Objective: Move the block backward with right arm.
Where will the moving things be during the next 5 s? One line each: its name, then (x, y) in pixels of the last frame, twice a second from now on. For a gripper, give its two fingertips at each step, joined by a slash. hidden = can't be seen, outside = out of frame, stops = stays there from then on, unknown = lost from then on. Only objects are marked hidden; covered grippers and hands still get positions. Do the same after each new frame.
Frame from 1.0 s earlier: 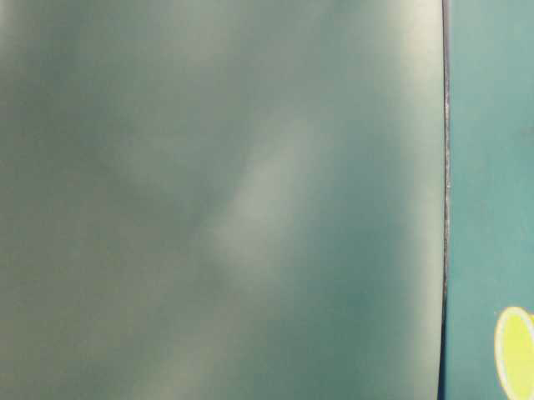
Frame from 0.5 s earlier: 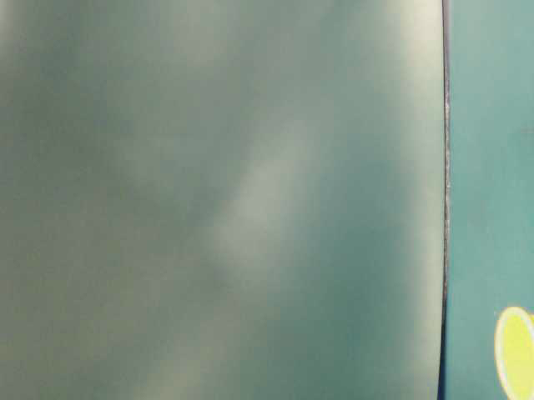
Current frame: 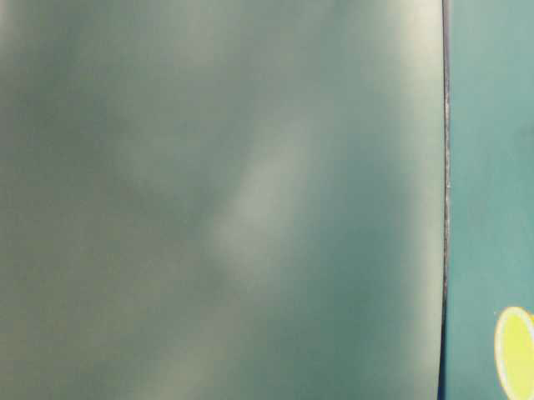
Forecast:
orange block: hidden hidden hidden hidden hidden hidden hidden (478, 80) (428, 101) (366, 116) (335, 123)
black robot gripper: outside (301, 53)/(295, 63) (440, 79)/(422, 88) outside outside outside outside (490, 82)/(474, 85) (436, 103)/(425, 105) (371, 122)/(366, 119) (340, 130)/(334, 126)

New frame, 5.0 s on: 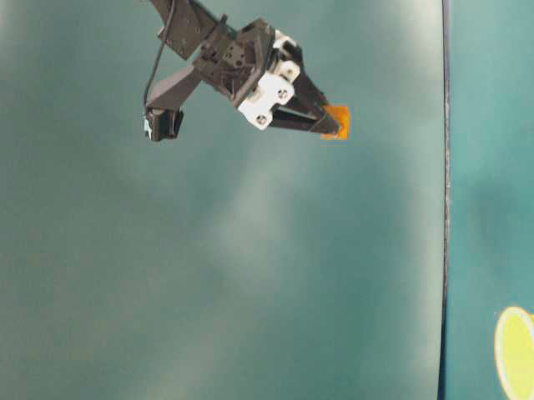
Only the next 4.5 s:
orange block: (335, 123) (319, 131) (318, 123) (318, 118) stops
black robot gripper: (340, 130)/(334, 126) (322, 138)/(317, 133) (321, 131)/(316, 126) (321, 126)/(316, 121) stops

